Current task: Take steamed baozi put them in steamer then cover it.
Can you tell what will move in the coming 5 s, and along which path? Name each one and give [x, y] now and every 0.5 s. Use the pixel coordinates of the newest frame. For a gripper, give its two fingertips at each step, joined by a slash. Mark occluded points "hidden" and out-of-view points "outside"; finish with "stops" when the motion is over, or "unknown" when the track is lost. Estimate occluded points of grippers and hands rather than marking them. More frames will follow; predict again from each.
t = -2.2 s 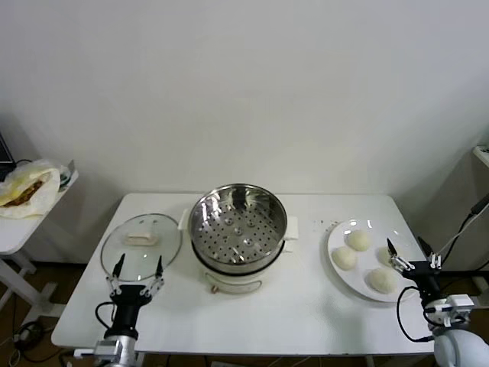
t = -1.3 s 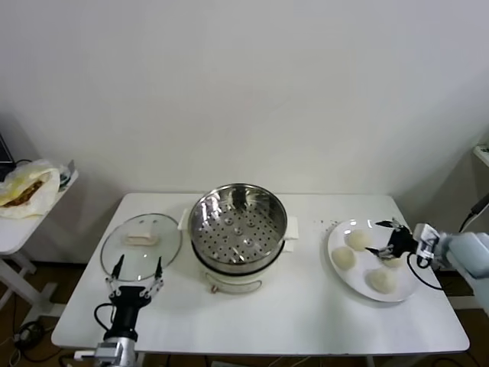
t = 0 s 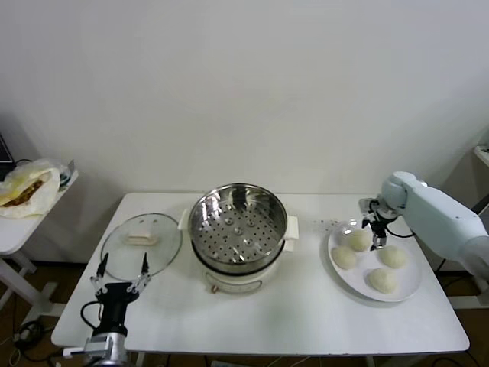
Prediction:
white baozi: [359, 240] [358, 239] [355, 233] [332, 187] [299, 195] [266, 202] [240, 208] stops
robot's left gripper: [106, 253]/[144, 252] [106, 253]/[143, 252] [105, 254]/[143, 254] [110, 258]/[147, 258] [115, 258]/[153, 259] [114, 259]/[152, 261] [116, 262]/[153, 264] [114, 264]/[152, 266] [121, 262]/[158, 264] [120, 263]/[158, 266] [118, 265]/[156, 267]
robot's right gripper: [364, 229]/[371, 251] [359, 232]/[365, 250] [355, 219]/[363, 236] [313, 172]/[328, 187] [257, 174]/[279, 182] [235, 197]/[257, 199] [230, 210]/[254, 210] [235, 200]/[262, 202] [278, 177]/[300, 197] [339, 208]/[350, 234] [352, 240]/[360, 265]

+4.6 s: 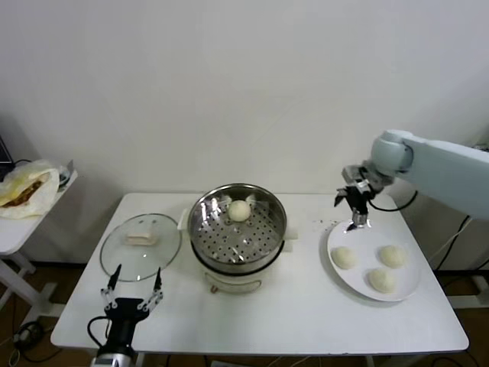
white baozi: [344, 258] [344, 258] [344, 258] [340, 236] [336, 214] [305, 209] [256, 215] [217, 221] [215, 226] [213, 232] [213, 233]
robot's left gripper: [120, 264]/[158, 266] [117, 266]/[155, 268] [114, 268]/[152, 270] [115, 269]/[153, 271] [118, 267]/[156, 270] [125, 265]/[163, 268] [123, 270]/[161, 273] [118, 273]/[157, 277] stops
robot's right gripper: [345, 218]/[355, 243] [350, 241]/[357, 266] [343, 246]/[350, 269] [343, 248]/[348, 266] [339, 211]/[343, 229] [291, 172]/[294, 191] [235, 190]/[240, 209] [215, 219]/[220, 237] [212, 221]/[220, 244] [240, 196]/[249, 221] [318, 206]/[330, 233]

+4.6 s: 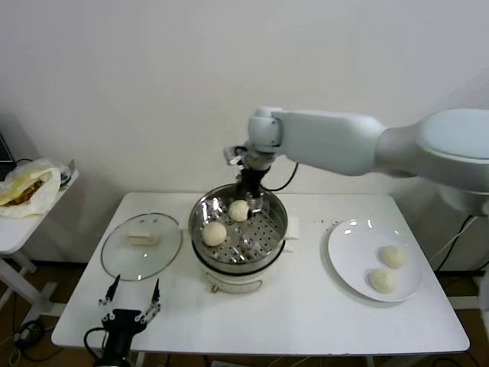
white baozi: [383, 280] [383, 280] [383, 280] [382, 279] [381, 277] [379, 275] [352, 243] [309, 193] [259, 215] [244, 244] [242, 250]
robot's left gripper: [118, 275]/[156, 278] [116, 273]/[154, 276] [114, 276]/[153, 280] [115, 282]/[152, 285] [115, 283]/[153, 287] [115, 283]/[153, 287] [116, 284]/[154, 288] [114, 279]/[152, 282] [109, 279]/[147, 281] [109, 281]/[147, 283] [109, 283]/[146, 285]
robot's right gripper: [254, 191]/[264, 216] [333, 216]/[345, 242] [380, 257]/[395, 285] [384, 268]/[397, 296] [379, 268]/[393, 295] [378, 270]/[388, 291] [352, 223]/[368, 241] [293, 189]/[317, 198] [247, 220]/[272, 220] [234, 247]/[259, 243] [229, 251]/[259, 246]

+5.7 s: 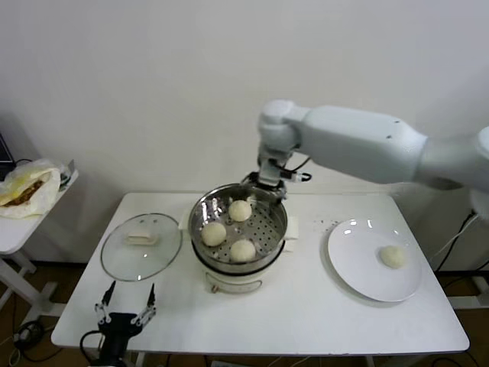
white baozi: [392, 256] [392, 256] [392, 256] [392, 256] [392, 255] [387, 241] [361, 202] [310, 170] [271, 187] [263, 214] [263, 226]
robot's left gripper: [114, 280]/[151, 282] [116, 278]/[154, 281] [112, 283]/[149, 286] [110, 285]/[148, 287] [109, 287]/[147, 289] [109, 287]/[147, 289] [120, 285]/[157, 288] [132, 278]/[169, 282] stops
robot's right gripper: [256, 194]/[284, 206] [348, 197]/[363, 222] [387, 233]/[398, 258] [391, 243]/[401, 267] [392, 246]/[401, 269] [393, 242]/[401, 261] [364, 188]/[369, 207] [306, 153]/[310, 172] [270, 181]/[275, 200] [265, 208]/[271, 227] [266, 214]/[273, 237]

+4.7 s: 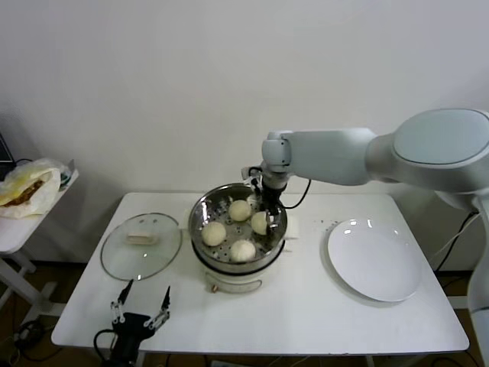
robot's left gripper: [132, 279]/[167, 285] [134, 277]/[169, 283] [131, 274]/[167, 281] [125, 267]/[161, 272] [117, 262]/[154, 268] [109, 248]/[143, 261] [126, 238]/[141, 257] [139, 225]/[144, 243] [135, 217]/[137, 236] [136, 210]/[139, 228] [137, 216]/[139, 225]
robot's right gripper: [265, 215]/[271, 234] [265, 212]/[272, 235] [268, 195]/[274, 220] [278, 162]/[275, 189] [310, 160]/[293, 182] [338, 173]/[314, 187] [382, 201]/[355, 207] [400, 228]/[371, 231] [409, 237]/[379, 238] [412, 242]/[382, 243] [412, 244]/[382, 245]

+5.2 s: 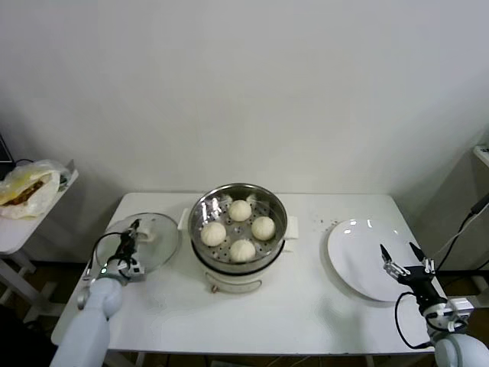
glass lid with white handle: [138, 244] [120, 238] [124, 228] [161, 213] [197, 210] [231, 217] [238, 222] stops
robot's left gripper: [137, 218]/[138, 222] [121, 212]/[122, 214] [97, 198]/[98, 199] [139, 174]/[140, 176] [198, 183]/[198, 185] [228, 183]/[229, 185] [234, 188]/[234, 191] [233, 192]/[233, 194] [231, 192]/[231, 196] [227, 189]/[231, 207] [206, 191]/[218, 214]
robot's right gripper: [411, 244]/[381, 245] [414, 241]/[384, 242] [413, 238]/[383, 240] [412, 233]/[382, 237] [411, 234]/[382, 238] [418, 237]/[388, 240] [418, 237]/[388, 240] [422, 237]/[391, 240] [421, 238]/[391, 241] [420, 238]/[390, 241] [417, 236]/[387, 239]

